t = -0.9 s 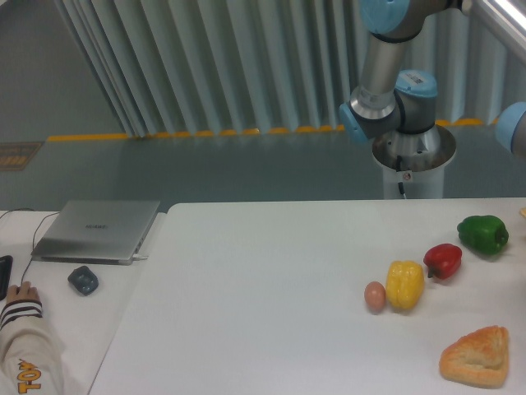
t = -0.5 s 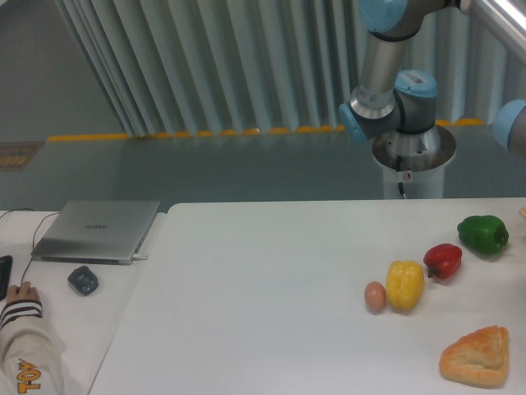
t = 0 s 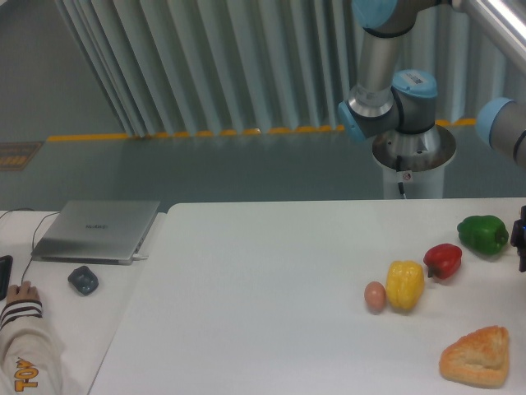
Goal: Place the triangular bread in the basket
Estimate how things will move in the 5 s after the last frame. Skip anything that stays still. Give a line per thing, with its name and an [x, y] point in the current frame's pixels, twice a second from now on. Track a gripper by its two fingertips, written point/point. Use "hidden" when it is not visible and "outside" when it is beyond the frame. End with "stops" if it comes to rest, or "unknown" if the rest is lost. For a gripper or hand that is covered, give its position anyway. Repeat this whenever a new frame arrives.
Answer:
triangular bread: [479, 359] [479, 359] [479, 359] [479, 359] [481, 362] [492, 357] hidden hidden hidden hidden hidden
gripper: outside outside/[492, 287] [518, 338]/[471, 313] [522, 351]/[478, 322] [507, 353]/[481, 335] [505, 339]/[501, 336] outside outside outside outside outside

